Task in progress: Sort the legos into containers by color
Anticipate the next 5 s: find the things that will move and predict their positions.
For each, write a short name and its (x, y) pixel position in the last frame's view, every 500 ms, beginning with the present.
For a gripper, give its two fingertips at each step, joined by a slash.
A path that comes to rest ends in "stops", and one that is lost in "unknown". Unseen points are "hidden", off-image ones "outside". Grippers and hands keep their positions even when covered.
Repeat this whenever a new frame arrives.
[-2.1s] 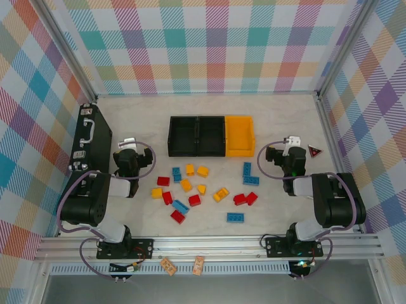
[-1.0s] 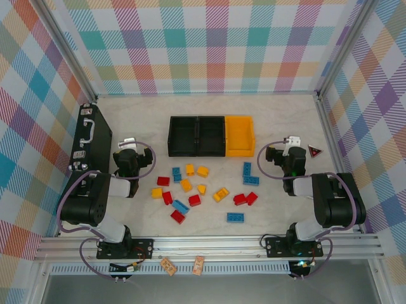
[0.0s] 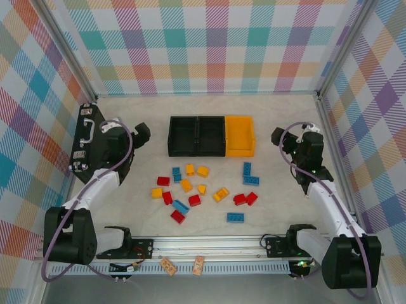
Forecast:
long blue lego brick: (247, 168) (247, 168) (247, 168) (246, 169) (244, 168) (245, 162) (244, 151) (245, 145) (243, 135) (238, 138) (235, 140)
robot's left gripper: (124, 138)/(142, 127) (159, 155)/(170, 149) (174, 172)/(187, 169) (174, 173)/(186, 170) (174, 175)/(187, 172) (177, 174)/(189, 171) (180, 167)/(193, 164) (180, 168)/(193, 165) (180, 171)/(193, 167) (179, 170)/(192, 167) (177, 171)/(190, 167)
robot's right gripper: (278, 131)/(297, 140) (264, 148)/(275, 155) (246, 164)/(260, 169) (240, 167)/(250, 168) (241, 167)/(246, 168) (243, 160)/(248, 161) (242, 145)/(247, 146) (243, 141)/(248, 142) (240, 132)/(245, 133) (235, 136)/(240, 137) (232, 135)/(242, 137)

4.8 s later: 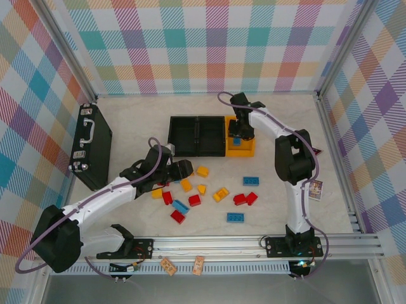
long blue lego brick: (251, 181) (251, 181) (251, 181) (251, 181) (250, 181) (246, 168) (238, 144) (239, 137) (241, 137) (241, 140) (241, 143)
robot's left gripper: (178, 172)/(190, 168) (177, 171)/(190, 168) (179, 173)/(192, 170) (184, 178)/(198, 176) (186, 178)/(199, 176) (187, 177)/(200, 175) (186, 178)/(199, 175) stops
robot's right gripper: (233, 136)/(240, 137) (235, 129)/(246, 130) (245, 154)/(263, 157) (244, 173)/(262, 176) (243, 179)/(257, 181) (241, 169)/(253, 170) (231, 138)/(244, 140) (235, 132)/(247, 133) (236, 135)/(249, 135) (235, 135)/(249, 134) (233, 134)/(249, 133)

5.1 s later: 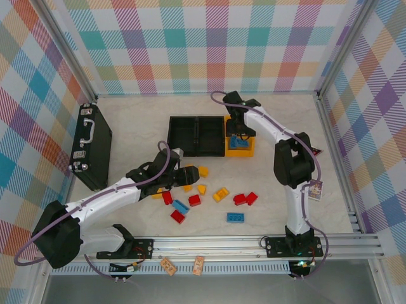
robot's left gripper: (183, 177)/(197, 174) (176, 179)/(190, 176) (178, 181)/(192, 179) (185, 182)/(199, 181) (191, 178)/(205, 178) (195, 173)/(209, 173) (200, 172)/(211, 171) (200, 170)/(212, 170) (202, 170)/(213, 170) (206, 158)/(216, 158) (206, 138)/(216, 139)
robot's right gripper: (233, 134)/(248, 133) (235, 142)/(251, 142) (243, 168)/(258, 170) (242, 179)/(257, 181) (243, 181)/(258, 183) stops

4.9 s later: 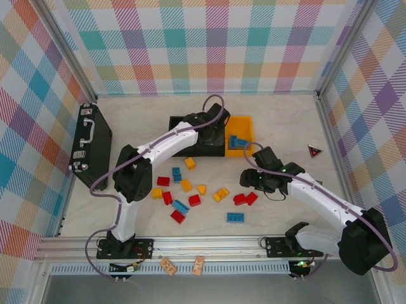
long yellow lego brick: (221, 194) (221, 194) (221, 194) (221, 194) (221, 194) (221, 194) hidden (219, 194) hidden hidden (215, 135)
robot's left gripper: (207, 139)/(217, 139) (207, 138)/(217, 139) (205, 139)/(218, 139) (203, 139)/(217, 139) (192, 156)/(206, 156) (201, 178)/(213, 181) (213, 189)/(225, 196) (214, 191)/(223, 197) (216, 190)/(222, 193) (211, 153)/(218, 155) (212, 133)/(218, 134)
robot's right gripper: (244, 181)/(258, 184) (244, 181)/(258, 184) (244, 181)/(258, 184) (244, 180)/(258, 184) (239, 179)/(254, 182) (237, 180)/(252, 183) (254, 184)/(268, 191) (253, 185)/(267, 191) (251, 184)/(265, 190) (246, 179)/(259, 185) (243, 174)/(256, 181)

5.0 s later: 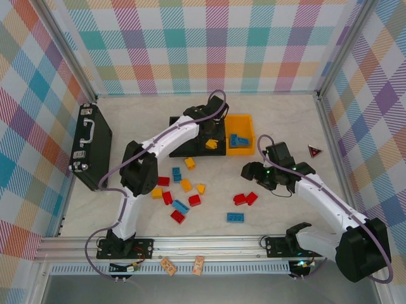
robot's left gripper: (212, 133)/(218, 134) (211, 130)/(218, 131) (209, 130)/(219, 131) (208, 134)/(218, 135) (189, 148)/(201, 148) (172, 172)/(184, 171) (158, 194)/(171, 190) (161, 198)/(173, 194) (166, 194)/(172, 192) (175, 170)/(181, 168) (179, 146)/(185, 145)
robot's right gripper: (243, 174)/(256, 181) (243, 174)/(256, 180) (243, 174)/(256, 180) (243, 173)/(256, 179) (243, 175)/(256, 179) (240, 181)/(254, 184) (236, 182)/(250, 186) (236, 182)/(250, 186) (236, 182)/(250, 186) (230, 177)/(243, 180) (224, 167)/(237, 170)

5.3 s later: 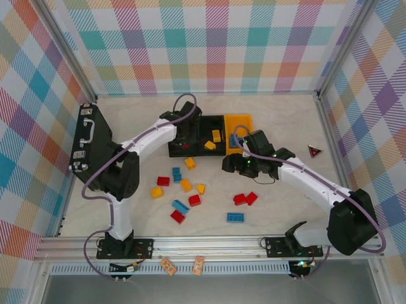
robot's left gripper: (181, 141)/(187, 140) (179, 142)/(188, 141) (178, 143)/(188, 142) (170, 151)/(182, 149) (173, 168)/(185, 166) (175, 189)/(189, 185) (180, 190)/(190, 188) (186, 178)/(192, 177) (205, 151)/(211, 150) (209, 139)/(215, 138) (209, 135)/(218, 134)
robot's right gripper: (224, 167)/(237, 171) (224, 168)/(236, 171) (224, 168)/(237, 171) (228, 170)/(242, 173) (231, 176)/(245, 179) (231, 180)/(245, 182) (232, 181)/(246, 184) (232, 181)/(246, 184) (230, 175)/(244, 178) (229, 158)/(242, 162) (231, 156)/(244, 160)

